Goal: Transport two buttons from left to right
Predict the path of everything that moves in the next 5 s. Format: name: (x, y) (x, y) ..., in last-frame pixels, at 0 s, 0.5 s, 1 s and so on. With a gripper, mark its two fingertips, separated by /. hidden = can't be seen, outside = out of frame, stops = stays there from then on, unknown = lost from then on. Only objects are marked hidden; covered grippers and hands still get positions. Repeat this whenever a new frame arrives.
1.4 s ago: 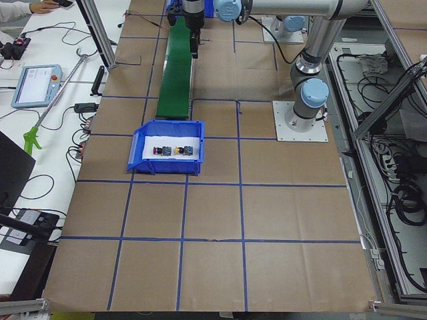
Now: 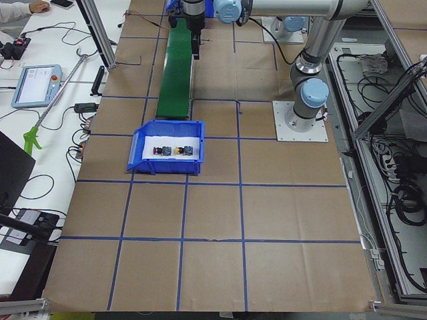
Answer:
yellow push button: (184, 151) (184, 151) (184, 151) (184, 151) (184, 151) (184, 151) (184, 151) (184, 151) (184, 151) (184, 151) (179, 141)
robot's left gripper: (197, 60)/(198, 46) (193, 75)/(192, 60) (190, 104)/(189, 88) (186, 134)/(186, 116) (184, 148)/(183, 130) (179, 146)/(180, 129) (176, 153)/(178, 136) (182, 159)/(183, 143) (186, 161)/(187, 145) (184, 158)/(185, 148) (176, 152)/(177, 144)

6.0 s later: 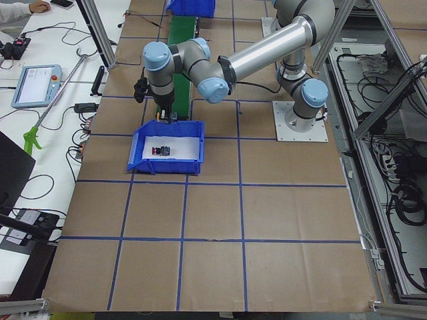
yellow push button: (167, 117) (169, 97) (171, 85) (173, 89) (175, 93) (175, 92) (175, 89) (175, 87) hidden hidden hidden
robot's left gripper: (168, 121)/(169, 113) (166, 94)/(167, 87) (172, 90)/(173, 84) (175, 100)/(176, 94) (173, 101)/(175, 90) (170, 94)/(172, 80) (163, 83)/(166, 68) (158, 102)/(161, 87) (161, 130)/(164, 113) (159, 146)/(162, 128) (159, 154)/(161, 137)

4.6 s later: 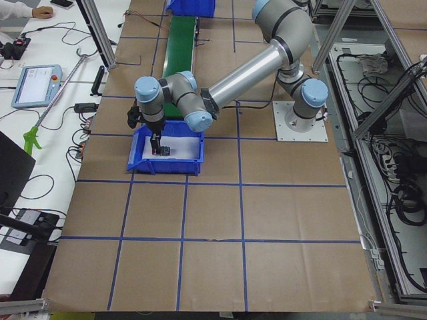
yellow push button: hidden hidden (178, 73) (178, 70) (178, 67) (178, 65) (179, 62) (179, 59) hidden hidden hidden
red push button: (161, 151) (161, 151) (161, 150) (160, 148) (160, 146) (162, 130) (164, 113) (166, 98) (169, 97) (172, 97) (172, 96)
robot's left gripper: (159, 148)/(162, 131) (159, 156)/(162, 139) (160, 158)/(163, 143) (160, 155)/(161, 147) (159, 150)/(160, 143) (163, 140)/(164, 133) (165, 124)/(166, 116) (165, 101)/(166, 94) (168, 93)/(169, 87) (171, 100)/(171, 94) (172, 105)/(172, 99)

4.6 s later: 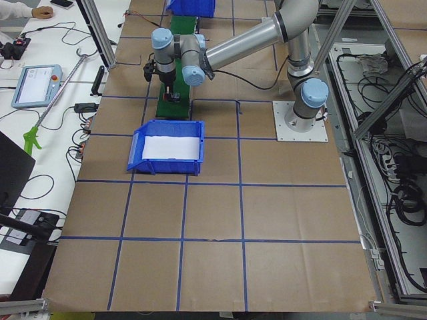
red push button: (172, 97) (172, 96) (173, 96) (173, 95) (174, 91) (174, 88) (175, 84) (175, 81) (175, 78) (175, 75) (176, 72)
robot's left gripper: (171, 101)/(172, 95) (172, 105)/(172, 99) (169, 105)/(170, 92) (169, 98)/(170, 84) (183, 77)/(184, 63) (190, 69)/(191, 56) (191, 67)/(192, 54) stops
robot's right gripper: outside outside outside outside outside outside (195, 4)/outside (184, 14)/(184, 6) (182, 25)/(183, 17) (184, 34)/(184, 26) (185, 35)/(185, 29)

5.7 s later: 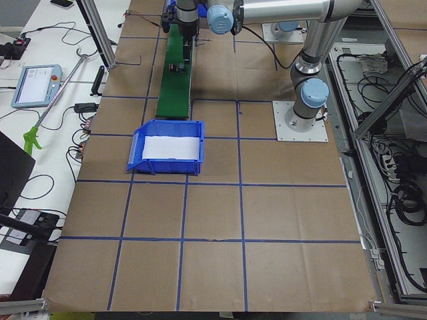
red push button: (176, 67) (177, 65) (177, 62) (178, 59) (178, 56) (178, 53) (178, 50) (179, 47) (179, 44) (179, 41) (180, 38)
robot's right gripper: (184, 4)/(183, 0) outside outside outside (202, 2)/outside (203, 4)/(202, 0) (201, 1)/outside outside outside outside (189, 18)/(190, 11)

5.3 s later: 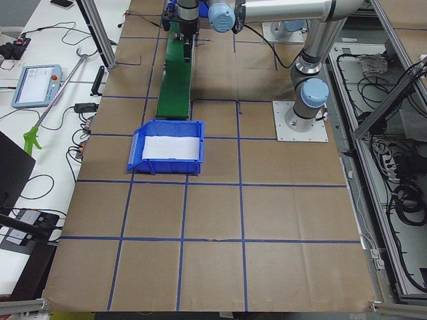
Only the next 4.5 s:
robot's right gripper: (189, 26)/(190, 18) (185, 33)/(186, 25) (182, 37)/(184, 30) (185, 35)/(186, 30) (186, 14)/(187, 10) outside outside outside (188, 4)/(188, 1) (189, 2)/outside

